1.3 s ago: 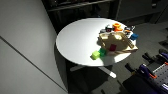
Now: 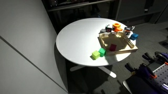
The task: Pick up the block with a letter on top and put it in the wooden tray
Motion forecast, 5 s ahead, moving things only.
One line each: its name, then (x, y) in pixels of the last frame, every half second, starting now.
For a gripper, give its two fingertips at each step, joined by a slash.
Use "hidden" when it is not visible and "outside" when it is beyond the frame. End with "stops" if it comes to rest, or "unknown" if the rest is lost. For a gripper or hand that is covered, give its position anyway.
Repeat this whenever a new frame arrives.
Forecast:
black robot gripper: (146, 13)/(145, 10) (141, 17)/(140, 14) (136, 21)/(135, 19) (135, 24)/(135, 22) (134, 26)/(134, 23) (134, 27)/(133, 24) (132, 29)/(132, 26) (131, 31)/(130, 27) (129, 32)/(129, 29) (128, 33)/(128, 30) (127, 30)/(127, 27)

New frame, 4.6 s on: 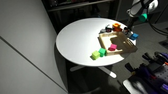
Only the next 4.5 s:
multicolored soft letter block: (128, 32) (126, 29) (123, 27) (120, 29) (119, 31) (126, 43) (127, 43) stops
black robot gripper: (128, 33)/(128, 30) (127, 30)/(127, 27) (125, 27)/(124, 25) (122, 30)/(122, 27) (121, 32)/(121, 29) (120, 29)/(121, 26) (117, 28)/(119, 25) (118, 28)/(117, 24) (118, 27)/(117, 23) (115, 26)/(116, 22)

